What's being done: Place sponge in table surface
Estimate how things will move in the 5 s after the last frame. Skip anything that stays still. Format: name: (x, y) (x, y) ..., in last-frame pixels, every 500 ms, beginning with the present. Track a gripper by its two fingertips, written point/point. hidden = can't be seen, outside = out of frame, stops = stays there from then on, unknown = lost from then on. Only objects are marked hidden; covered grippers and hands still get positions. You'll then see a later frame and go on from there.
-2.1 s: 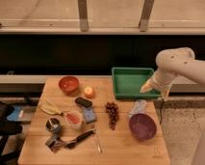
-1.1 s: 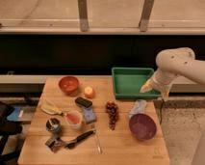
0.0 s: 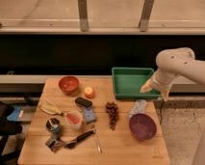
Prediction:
robot's right gripper: (144, 91)/(167, 99) (138, 87)/(161, 92) (116, 85)/(137, 86) (104, 87)/(124, 86) (102, 88)/(122, 86) (86, 92)/(105, 89) (79, 97)/(98, 94) (78, 99)/(97, 95) (76, 106)/(95, 103) (76, 111)/(95, 107) (79, 113)/(97, 110)

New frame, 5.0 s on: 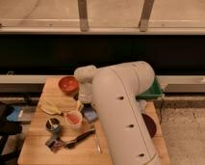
blue sponge: (90, 115) (91, 115) (92, 115) (91, 111) (93, 101) (95, 97) (94, 98) (87, 105) (86, 110) (85, 113) (85, 112)
black eraser block: (82, 101) (83, 102) (84, 102) (86, 101) (92, 101) (96, 99) hidden (98, 98) hidden hidden hidden
robot's right gripper: (79, 113)/(97, 110) (83, 115)/(97, 113) (89, 113)/(92, 113) (90, 108)/(91, 108) (92, 97)/(93, 96) (94, 92)/(96, 92) (93, 94)/(95, 94) (85, 102)/(86, 101) (82, 109)/(86, 109) (76, 112)/(91, 110) (76, 110)/(94, 108)

